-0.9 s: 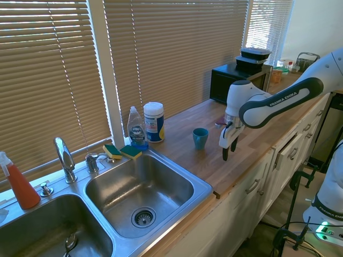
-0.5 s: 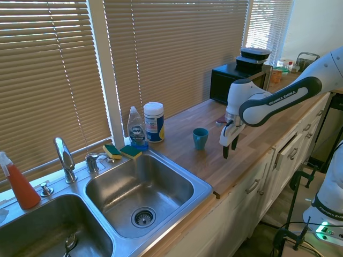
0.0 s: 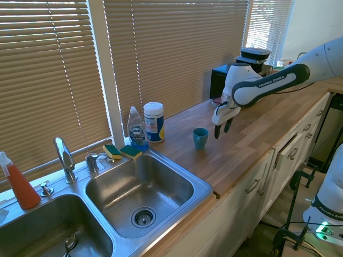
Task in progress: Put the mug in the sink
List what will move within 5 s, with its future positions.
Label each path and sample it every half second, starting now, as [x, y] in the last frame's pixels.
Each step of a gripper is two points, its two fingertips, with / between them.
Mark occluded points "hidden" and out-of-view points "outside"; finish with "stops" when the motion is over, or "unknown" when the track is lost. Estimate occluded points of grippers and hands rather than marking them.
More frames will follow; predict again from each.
teal mug: [200, 139] [200, 139] [200, 139] [200, 139] [201, 139] [202, 138] [199, 140] [184, 147] [160, 162] [144, 176] [138, 188]
robot gripper: [217, 138]/[226, 132] [206, 130]/[217, 126] [202, 134]/[213, 131] [200, 138]/[211, 136] [201, 141]/[210, 139] [206, 142]/[209, 142] [201, 143]/[203, 143] [186, 149]/[188, 148] [162, 164]/[164, 163] [146, 178]/[147, 177] [140, 190]/[142, 189]

